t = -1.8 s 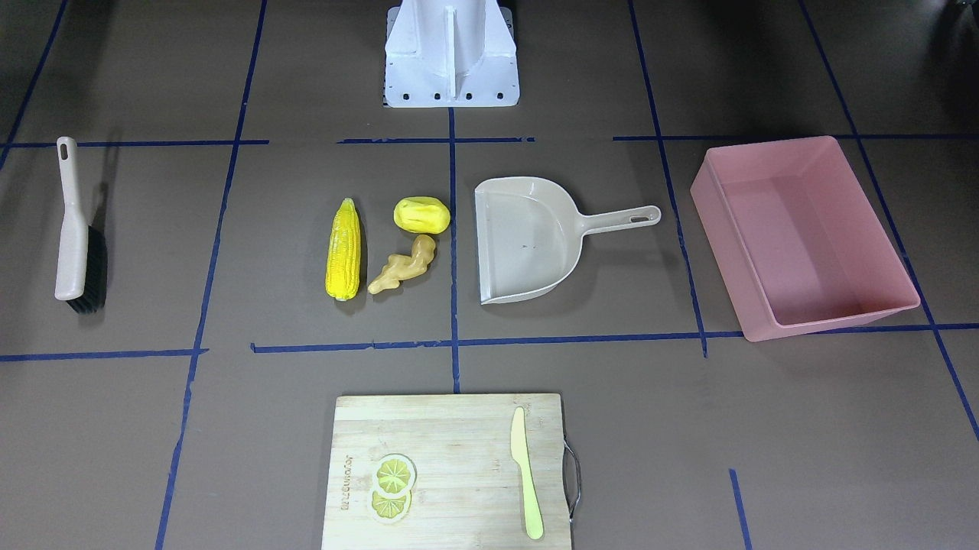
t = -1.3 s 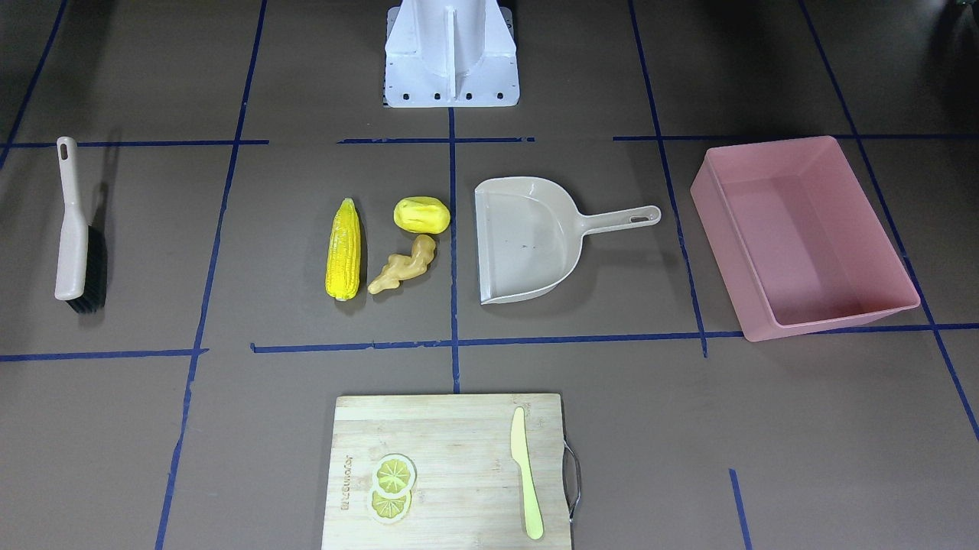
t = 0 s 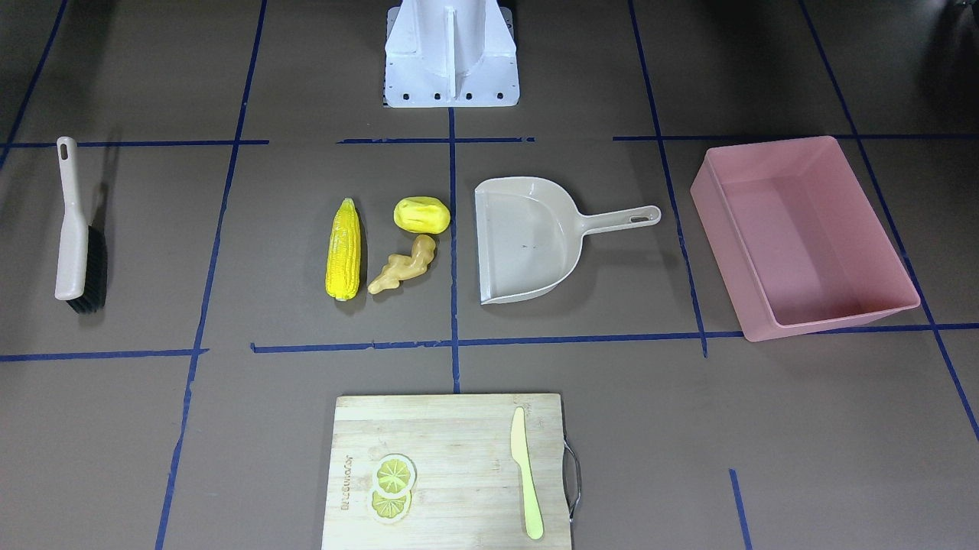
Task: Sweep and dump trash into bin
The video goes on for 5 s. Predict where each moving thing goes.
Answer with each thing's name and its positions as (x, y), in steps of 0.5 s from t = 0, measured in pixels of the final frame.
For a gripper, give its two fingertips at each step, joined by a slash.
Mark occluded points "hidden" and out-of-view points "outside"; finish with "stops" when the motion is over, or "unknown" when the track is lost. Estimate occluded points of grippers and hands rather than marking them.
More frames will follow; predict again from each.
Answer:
robot's left gripper: outside (904, 230)/(845, 204) (853, 228)/(791, 192) (772, 230)/(716, 187) (687, 218)/(644, 172) (645, 211)/(617, 161) (629, 207)/(604, 156) (622, 205)/(599, 154) stops
robot's right gripper: outside outside outside outside outside (43, 218)/outside (72, 194)/(15, 196) (94, 196)/(38, 197) (102, 196)/(56, 197) (93, 197)/(70, 198) (90, 196)/(75, 196)

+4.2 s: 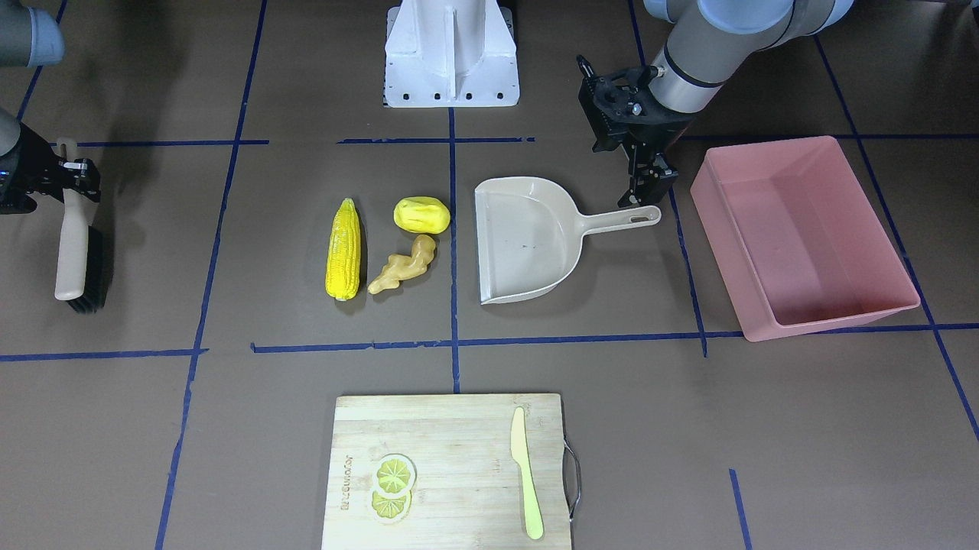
white brush with black bristles: (78, 240) (72, 240) (78, 241) (110, 243) (143, 245) (160, 244) (173, 242) (186, 240) (192, 238) (195, 236) (204, 233)
robot's left gripper: (621, 205)/(598, 154) (621, 205)/(598, 154) (615, 202)/(593, 152) (605, 206)/(590, 157) (617, 229)/(607, 180) (619, 242)/(609, 193) (618, 246)/(608, 198) (619, 247)/(608, 200) (618, 247)/(608, 202) (621, 247)/(614, 219) (622, 239)/(618, 223)
robot's right gripper: (100, 196)/(65, 198) (90, 196)/(74, 197) (95, 193)/(79, 194) (123, 195)/(107, 196) (165, 198)/(149, 199) (198, 195)/(183, 197) (208, 194)/(192, 195) (212, 192)/(197, 194) (217, 189)/(201, 191) (219, 188)/(203, 190) (226, 186)/(211, 187)

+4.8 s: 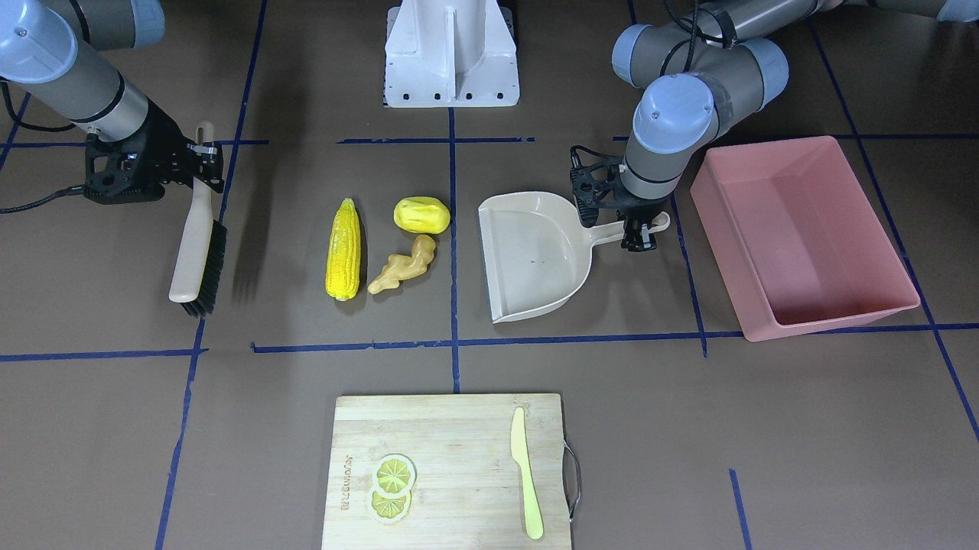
white brush with black bristles: (197, 235) (213, 231) (229, 227) (249, 223) (288, 223) (327, 223) (355, 216) (377, 205) (403, 197) (419, 199) (433, 203)
white dustpan: (546, 252) (537, 241) (528, 229) (519, 220) (514, 218) (510, 216) (500, 220) (488, 227) (485, 230) stops
yellow corn cob: (344, 252) (344, 252) (344, 252) (346, 252) (356, 250) (367, 248) (389, 244) (418, 240) (434, 239) (447, 242) (459, 246)
yellow lemon-like toy: (422, 215) (422, 215) (422, 215) (422, 215) (422, 215) (422, 215) (436, 205) (457, 190) stops
tan ginger root: (404, 266) (404, 266) (404, 266) (404, 266) (407, 267) (409, 267) (442, 254) (491, 233) stops
robot's left gripper: (626, 245)/(621, 229) (616, 231)/(612, 215) (612, 221)/(607, 204) (595, 209)/(591, 192) (585, 206)/(582, 189) (584, 208)/(581, 191) (584, 212)/(581, 195) (569, 221)/(565, 205) (566, 223)/(562, 206) (565, 223)/(561, 207) (558, 226)/(554, 209)
robot's right gripper: (222, 187)/(207, 189) (232, 184)/(217, 185) (243, 179)/(227, 180) (265, 174)/(249, 174) (304, 169)/(289, 170) (342, 173)/(327, 174) (355, 169)/(340, 171) (377, 156)/(362, 159) (398, 147)/(384, 150) (425, 149)/(411, 152) (432, 150)/(418, 153)

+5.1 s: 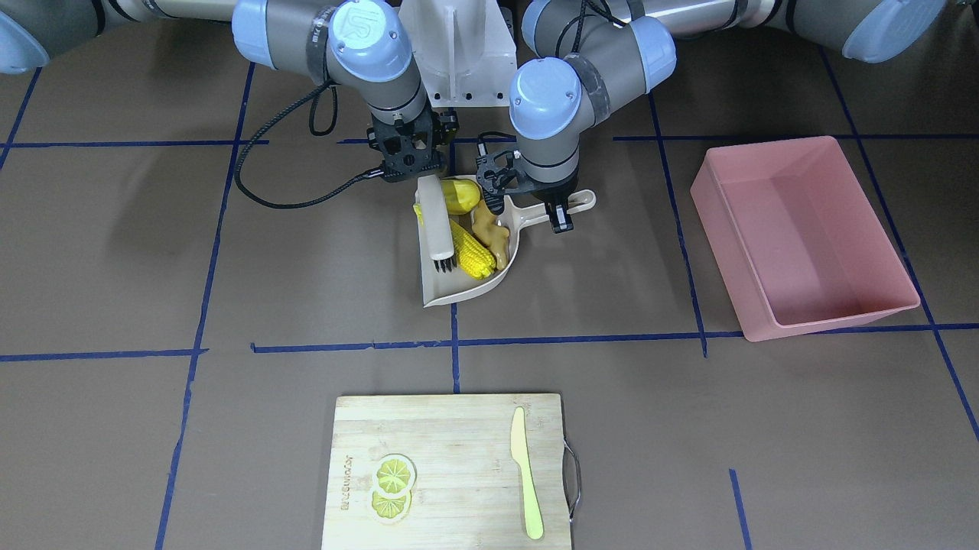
white brush with black bristles: (434, 203) (420, 209) (404, 214) (322, 211) (240, 208) (158, 205) (102, 218) (48, 232) (5, 242) (31, 225) (34, 225)
white dustpan: (479, 234) (475, 226) (473, 218) (517, 210) (562, 202) (606, 194) (702, 184) (801, 174) (890, 166) (915, 171) (921, 163)
yellow corn cob: (460, 246) (454, 241) (450, 235) (498, 226) (547, 216) (595, 207) (695, 196) (798, 185) (890, 177) (914, 184) (869, 215)
yellow lemon-like toy: (454, 196) (445, 186) (437, 177) (479, 165) (522, 154) (564, 143) (654, 137) (748, 133) (833, 130) (861, 144) (850, 147)
tan ginger root: (491, 232) (484, 224) (479, 215) (525, 203) (571, 190) (617, 178) (709, 166) (805, 155) (892, 146) (927, 153) (903, 161)
robot's left gripper: (557, 225)/(553, 209) (554, 220)/(550, 204) (542, 212)/(538, 195) (537, 213)/(533, 195) (585, 200)/(579, 180) (689, 170)/(677, 150) (814, 134)/(797, 117) (910, 116)/(892, 101) (953, 113)/(934, 99) outside/(970, 100) outside
robot's right gripper: (432, 151)/(418, 154) (423, 155)/(408, 158) (410, 155)/(394, 159) (344, 130)/(326, 133) (285, 123)/(266, 123) (202, 139)/(181, 140) (97, 162)/(75, 164) (20, 176)/outside (15, 166)/outside (60, 170)/(42, 170) (68, 174)/(51, 173)

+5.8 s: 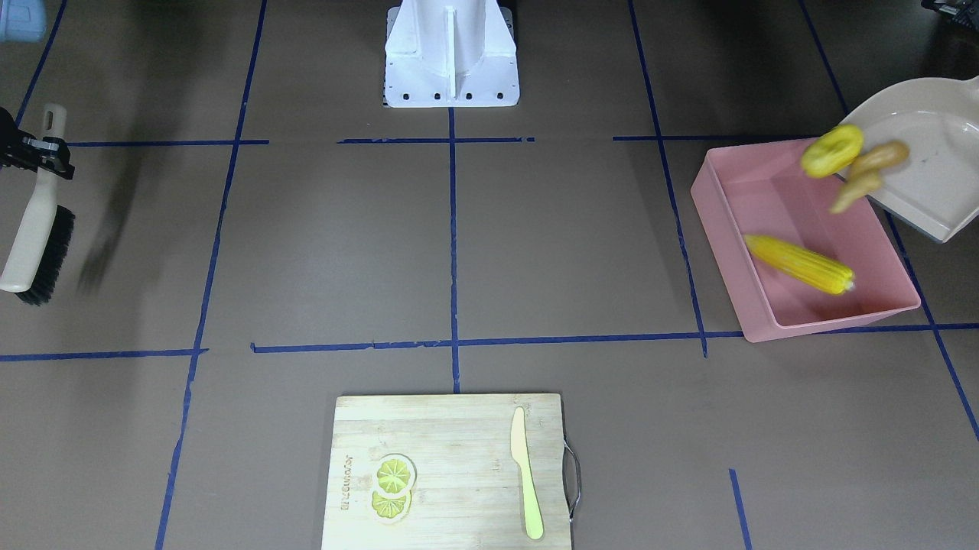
white brush with black bristles: (40, 225) (52, 225) (64, 226) (67, 235) (74, 235) (81, 234) stops
white dustpan: (930, 150) (925, 136) (919, 122) (908, 125) (854, 125) (796, 124) (737, 127) (673, 160) (609, 192) (546, 225) (541, 229)
yellow lemon-like toy: (832, 151) (782, 174) (733, 196) (733, 196) hidden hidden hidden hidden hidden (733, 196) (733, 196)
tan ginger root: (867, 173) (818, 236) (771, 296) stops
robot's left gripper: outside outside outside outside outside/(971, 35) (930, 57)/(909, 43) (841, 84)/(825, 67) (723, 160)/(714, 141) (660, 200)/(655, 181) (628, 228)/(625, 210) (611, 226)/(608, 208)
robot's right gripper: (71, 173)/(54, 172) (74, 174)/(57, 173) (90, 179)/(74, 178) (93, 188)/(78, 188) (96, 189)/(79, 189) (110, 186)/(69, 188) (101, 186)/(48, 189) (53, 200)/outside (42, 214)/outside stops

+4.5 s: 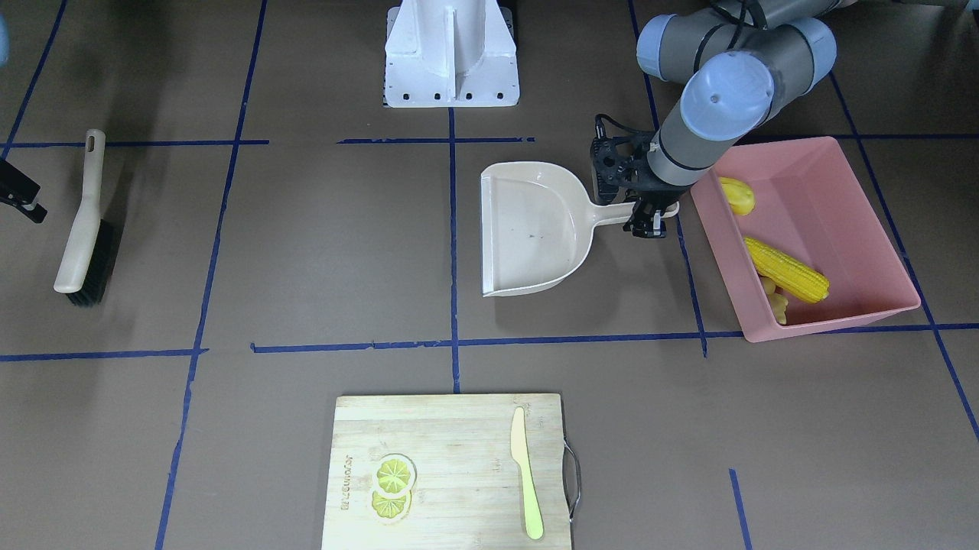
white dustpan: (546, 225) (541, 229) (537, 233) (533, 235) stops
robot's left gripper: (628, 228)/(626, 210) (611, 226)/(608, 208) (612, 230)/(609, 212) (611, 235)/(608, 217) (606, 239)/(602, 206) (607, 243)/(599, 194) (655, 262)/(635, 211) (859, 291)/(803, 248) outside/(949, 231) outside outside
robot's right gripper: (42, 218)/outside (42, 221)/outside (43, 223)/outside (43, 223)/outside (43, 223)/outside (44, 224)/outside (30, 225)/outside outside outside outside outside

